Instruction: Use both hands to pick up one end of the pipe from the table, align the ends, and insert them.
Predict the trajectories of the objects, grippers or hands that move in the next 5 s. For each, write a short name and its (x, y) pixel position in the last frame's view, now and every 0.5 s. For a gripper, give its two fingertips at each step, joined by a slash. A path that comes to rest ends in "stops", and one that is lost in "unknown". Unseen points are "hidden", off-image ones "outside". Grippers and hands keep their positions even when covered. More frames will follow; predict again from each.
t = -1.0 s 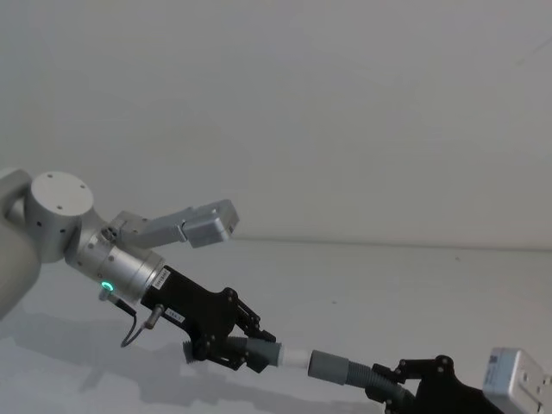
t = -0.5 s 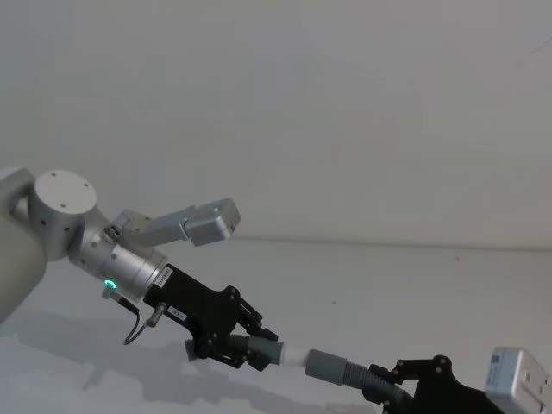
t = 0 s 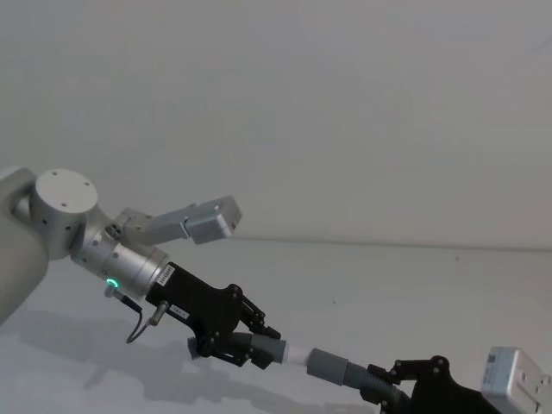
gray hose with white connector: (252, 347) (252, 348) (252, 349) (254, 353) (255, 355) (248, 356) (239, 354) (234, 351) (234, 348) (236, 347) (239, 346)
gray hose with gray socket: (361, 379) (363, 375) (363, 373) (362, 369) (363, 367) (364, 367) (364, 366) (363, 363) (362, 359) stops
robot's left gripper: (279, 344)/(273, 362) (280, 345)/(273, 363) (280, 347)/(273, 364) (283, 347)/(276, 365) (283, 348)/(276, 365) (277, 351)/(271, 368) (261, 351)/(255, 368) (257, 347)/(251, 364) (260, 345)/(254, 362) (263, 343)/(257, 360) (264, 341)/(259, 358)
robot's right gripper: (360, 390)/(365, 375) (359, 385)/(364, 370) (359, 381)/(364, 366) (358, 379)/(364, 364) (359, 376)/(365, 362) (362, 377)/(368, 362) (367, 379)/(372, 365) (366, 376)/(371, 361) (363, 370)/(369, 355) stops

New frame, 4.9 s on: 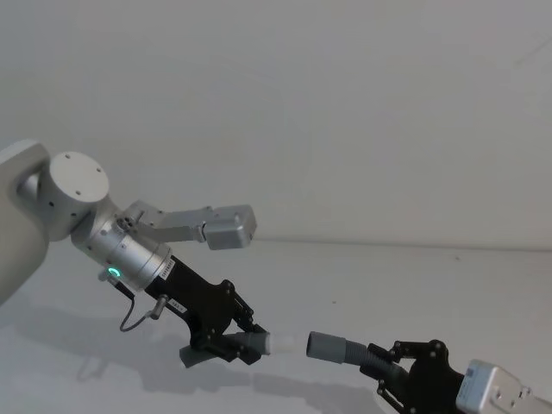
gray hose with white connector: (238, 346) (241, 344) (244, 344) (246, 343) (248, 345) (248, 346) (248, 347) (248, 348) (252, 347) (256, 347) (257, 347)
robot's left gripper: (264, 341)/(258, 358) (267, 341)/(261, 358) (270, 340)/(264, 357) (272, 340)/(266, 357) (274, 341)/(269, 358) (277, 342)/(272, 359) (276, 341)/(270, 358) (273, 346)/(267, 363) (278, 346)/(272, 362) (283, 345)/(276, 362) (284, 346)/(277, 362)
robot's right gripper: (361, 367)/(367, 353) (361, 364)/(366, 349) (360, 364)/(366, 350) (360, 367)/(366, 352) (361, 364)/(366, 350) (359, 365)/(365, 351) (358, 368)/(363, 353) (355, 366)/(360, 352) (353, 367)/(358, 352) (351, 371)/(356, 356) (351, 372)/(356, 357)

